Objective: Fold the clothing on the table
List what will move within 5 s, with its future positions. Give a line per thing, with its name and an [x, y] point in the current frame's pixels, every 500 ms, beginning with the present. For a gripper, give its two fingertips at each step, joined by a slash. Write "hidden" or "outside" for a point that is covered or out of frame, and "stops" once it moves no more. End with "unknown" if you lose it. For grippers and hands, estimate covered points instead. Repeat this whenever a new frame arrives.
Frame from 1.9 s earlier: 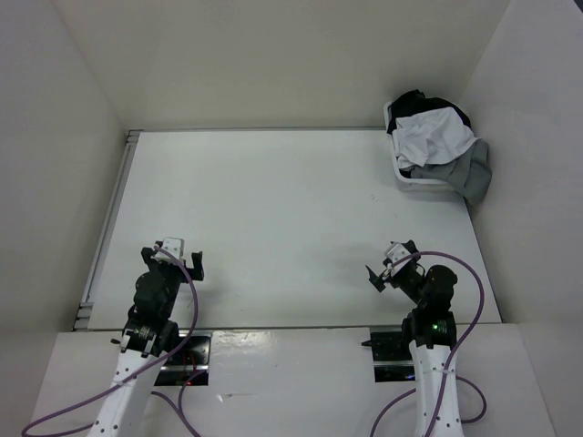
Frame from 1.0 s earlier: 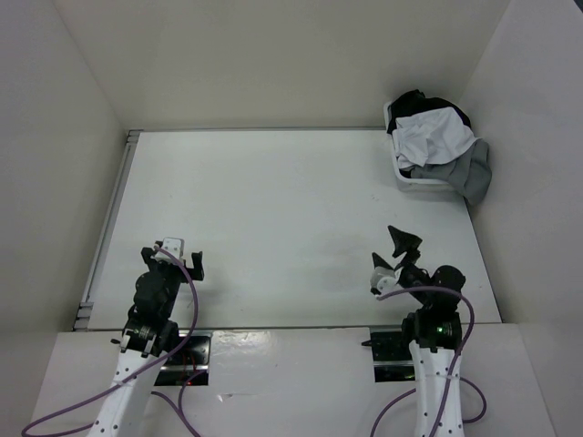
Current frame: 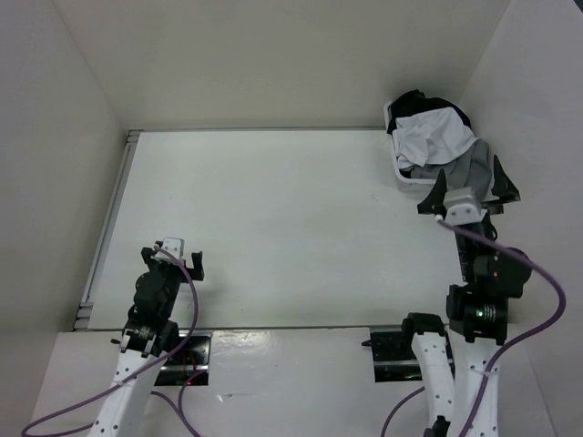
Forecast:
white garment: [432, 137] [432, 137] [432, 137] [432, 137] [432, 137] [432, 137] [425, 139] [400, 146] [375, 153] [342, 205] [332, 225]
robot's left gripper: [169, 247]/[200, 251] [170, 243]/[201, 250] [20, 211]/[87, 206] [9, 122]/[71, 110] [167, 192]/[198, 195] [165, 192]/[196, 194] [165, 191]/[197, 192] [166, 191]/[197, 193] [167, 191]/[198, 194] [176, 192]/[205, 196] [180, 199]/[208, 205]
robot's right gripper: [444, 166]/[492, 153] [422, 195]/[457, 188] [415, 188]/[448, 181] [414, 185]/[446, 183] [420, 173]/[451, 176] [419, 163]/[446, 166] [407, 158]/[429, 158] [423, 152]/[423, 152] [390, 124]/[392, 123] [375, 171]/[407, 163] [316, 189]/[339, 168]

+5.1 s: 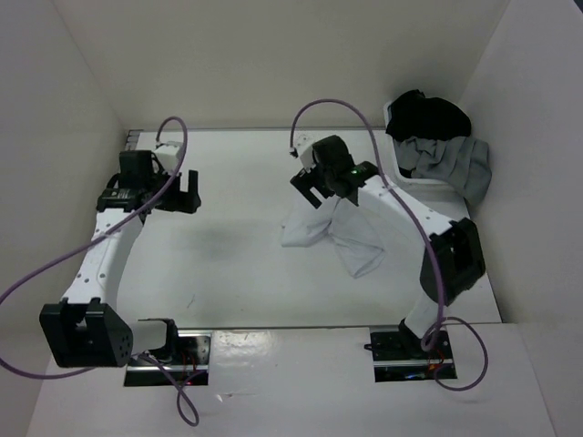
white garment: [332, 225] [332, 225] [332, 225] [329, 222] [316, 212] [286, 186] [275, 226] [275, 252] stops
robot's left gripper: [171, 197]/[200, 202] [156, 198]/[187, 203] [158, 201]/[188, 205] [159, 201]/[189, 206] [161, 201]/[191, 206] [166, 201]/[195, 207] [180, 194]/[206, 207] [206, 208]/[224, 229] [115, 203]/[151, 196] [102, 212]/[137, 200] [106, 211]/[141, 201]
robot's right gripper: [312, 195]/[333, 174] [310, 202]/[323, 179] [300, 203]/[309, 181] [299, 196]/[304, 182] [302, 188]/[303, 186] [280, 151]/[282, 148] [263, 179]/[264, 175] [266, 190]/[280, 157] [272, 242]/[276, 211] [246, 262]/[242, 232] [250, 267]/[243, 239]

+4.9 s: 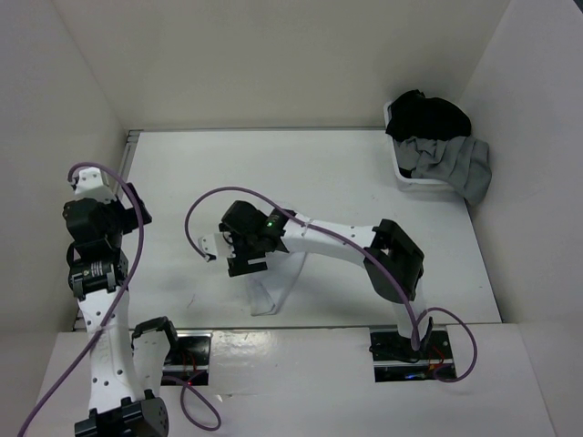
white garment: [275, 253] [275, 253] [275, 253] [275, 253] [275, 253] [275, 254] [258, 232] [254, 216] [270, 212] [286, 211] [269, 232]
robot's left gripper: [105, 211]/[140, 200] [108, 211]/[143, 201] [110, 210]/[145, 200] [111, 210]/[147, 201] [116, 209]/[151, 202] [118, 209]/[153, 202] [126, 206]/[161, 203] [180, 215]/[203, 232] [201, 222]/[213, 248] [207, 220]/[217, 246] [210, 225]/[215, 249]
robot's right gripper: [250, 266]/[243, 237] [251, 269]/[245, 246] [244, 255]/[244, 255] [247, 266]/[242, 239] [248, 274]/[242, 250] [247, 263]/[247, 263] [241, 204]/[241, 204] [241, 190]/[241, 190] [266, 154]/[266, 154] [262, 159]/[262, 159] [246, 190]/[246, 190]

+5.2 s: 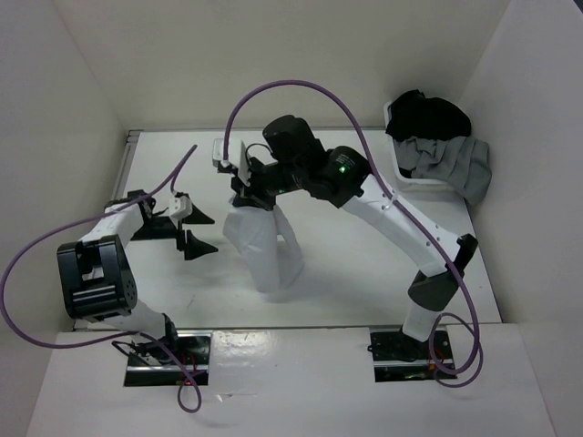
white garment: [263, 244] [261, 256] [260, 254] [260, 253] [260, 250] [266, 235] [282, 216] [288, 219] [293, 222] [279, 230] [276, 233]
robot's left gripper: [215, 223]/[218, 248] [226, 220]/[226, 247] [238, 233]/[235, 255] [238, 244]/[236, 257] [236, 250]/[236, 250] [222, 225]/[222, 225] [213, 184]/[215, 188] [221, 197]/[228, 215] [227, 219]/[231, 239] [232, 213]/[231, 230] [248, 212]/[245, 232]
robot's right gripper: [233, 203]/[233, 203] [225, 214]/[225, 214] [225, 212]/[225, 212] [225, 208]/[225, 208] [226, 206]/[226, 206] [259, 188]/[259, 188] [297, 162]/[297, 162] [306, 167]/[306, 167] [278, 171]/[278, 171] [263, 170]/[263, 170] [253, 179]/[253, 179]

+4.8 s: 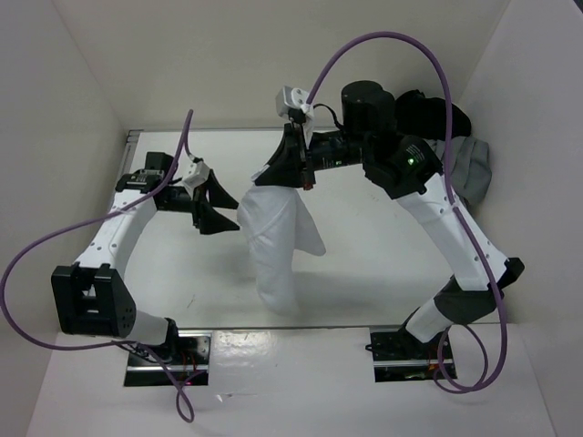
white garment: [277, 237] [274, 230] [275, 234] [274, 237] [274, 239] [280, 236] [291, 231] [293, 227] [289, 230] [282, 240] [276, 250]
robot's left gripper: [243, 208]/[240, 227] [249, 214]/[245, 235] [252, 218]/[247, 236] [251, 218]/[247, 236] [249, 220]/[246, 231] [246, 215]/[246, 215] [239, 207]/[239, 207] [230, 201]/[230, 201] [219, 195]/[219, 195] [215, 211]/[215, 211] [224, 209]/[224, 209]
robot's right gripper: [255, 179]/[255, 179] [253, 179]/[253, 179] [253, 182]/[253, 182] [253, 185]/[253, 185] [253, 189]/[253, 189] [257, 186]/[257, 186] [290, 175]/[290, 175] [304, 173]/[304, 173] [304, 185]/[304, 185] [297, 219]/[297, 219] [302, 215]/[302, 215]

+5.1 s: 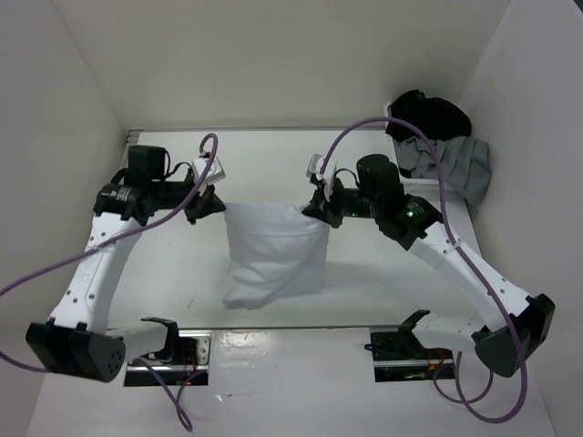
white garment: [274, 252] [266, 231] [260, 218] [259, 219] [259, 219] [259, 219] [259, 219] [259, 219] [261, 221] [264, 224] [266, 229]
robot's left gripper: [226, 206]/[226, 206] [228, 183]/[228, 183] [226, 158]/[226, 158] [204, 147]/[216, 153] [216, 186]/[226, 190] [217, 183]/[226, 185] [215, 174]/[223, 175] [218, 183]/[225, 183] [226, 186]/[230, 187] [229, 191]/[229, 191] [227, 198]/[227, 198]
robot's right gripper: [303, 209]/[303, 209] [305, 191]/[305, 191] [305, 181]/[313, 174] [321, 170]/[340, 160] [307, 180]/[329, 168] [301, 190]/[322, 176] [298, 192]/[318, 180] [297, 193]/[317, 180] [300, 191]/[320, 181] [303, 192]/[323, 184] [306, 195]/[324, 189]

